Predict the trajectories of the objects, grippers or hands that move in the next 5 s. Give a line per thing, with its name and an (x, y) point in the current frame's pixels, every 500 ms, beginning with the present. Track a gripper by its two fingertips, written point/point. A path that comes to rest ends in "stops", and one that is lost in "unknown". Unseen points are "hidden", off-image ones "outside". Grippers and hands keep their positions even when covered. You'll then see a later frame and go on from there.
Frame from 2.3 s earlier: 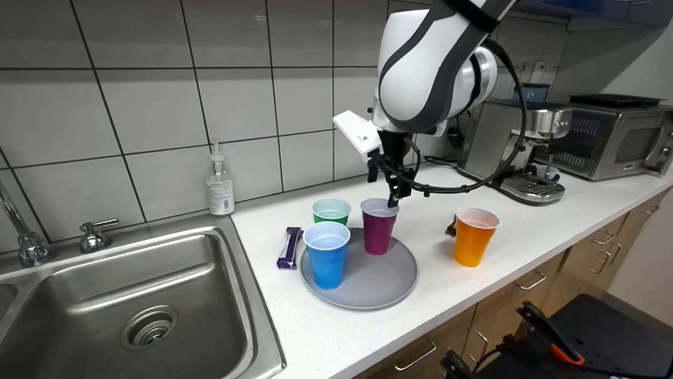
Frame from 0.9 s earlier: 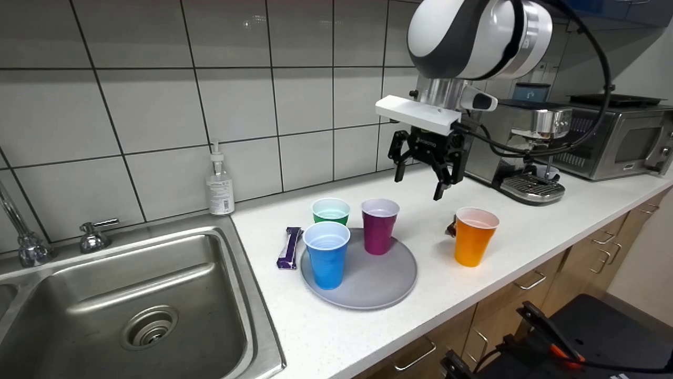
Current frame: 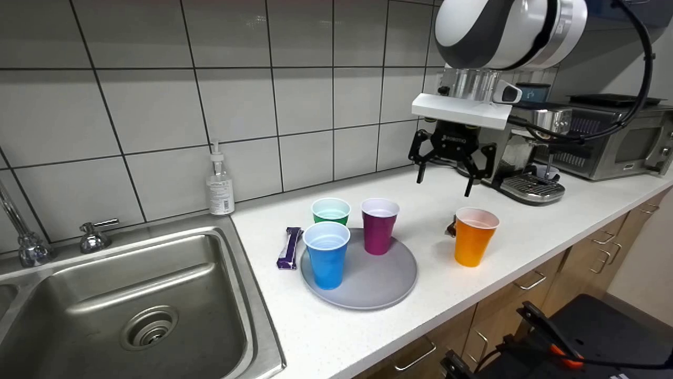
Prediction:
gripper: (466, 194)/(421, 183) (465, 194)/(421, 183) (466, 193)/(421, 185) (472, 198)/(431, 194) (479, 204)/(443, 205) (481, 205)/(448, 209) (477, 209)/(445, 213) (475, 213)/(443, 218) (476, 221)/(444, 226) (475, 223)/(444, 228) (465, 228)/(453, 230)

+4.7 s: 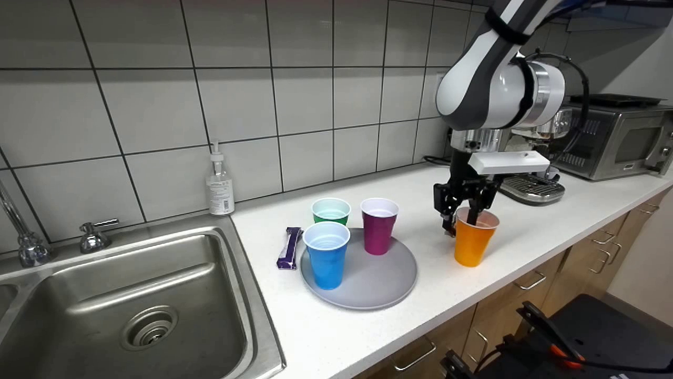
orange plastic cup: (474, 236) (475, 238) (474, 237) (467, 230) (457, 223) (445, 224) (434, 229) (425, 236) (418, 244) (411, 251) (407, 250)
gripper: (470, 225)/(448, 229) (461, 229)/(458, 229) (461, 226)/(459, 226) (459, 219)/(457, 219) (449, 209)/(448, 209) (434, 209)/(433, 209) (424, 212)/(422, 213) (419, 220)/(418, 221) (411, 229)/(410, 229) (407, 235)/(406, 236) (404, 236)/(403, 237)

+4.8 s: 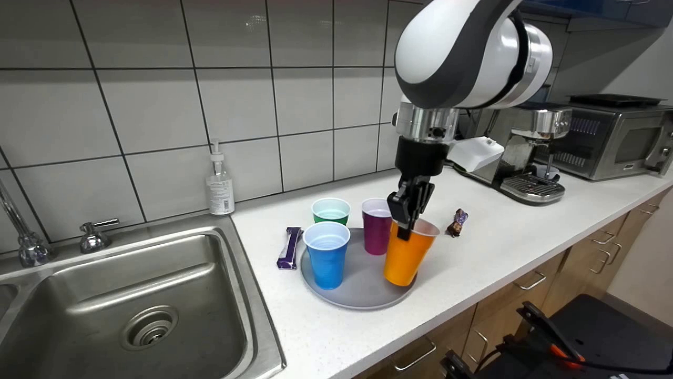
orange plastic cup: (409, 252) (404, 249) (400, 250) (397, 253) (395, 256) (392, 258) stops
gripper: (405, 236)/(404, 237) (402, 236)/(401, 237) (397, 238)/(397, 239) (395, 240)/(394, 241) (393, 245)/(392, 247) (389, 249)/(389, 250) (388, 246)/(384, 257) (392, 237)/(381, 261) (392, 234)/(380, 257) (393, 220)/(379, 240) (402, 200)/(387, 216)

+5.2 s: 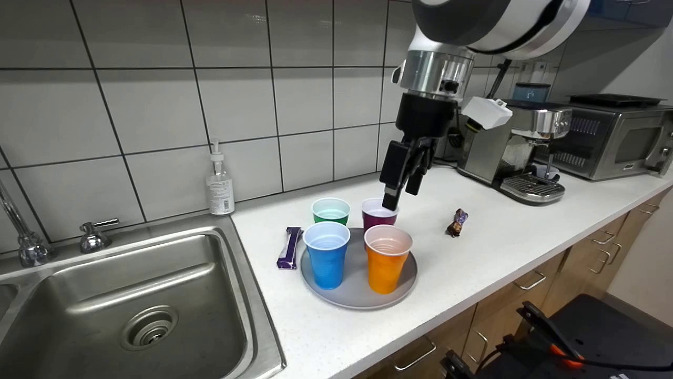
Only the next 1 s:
gripper: (409, 192)/(391, 207) (441, 184)/(417, 196) (459, 182)/(433, 193)

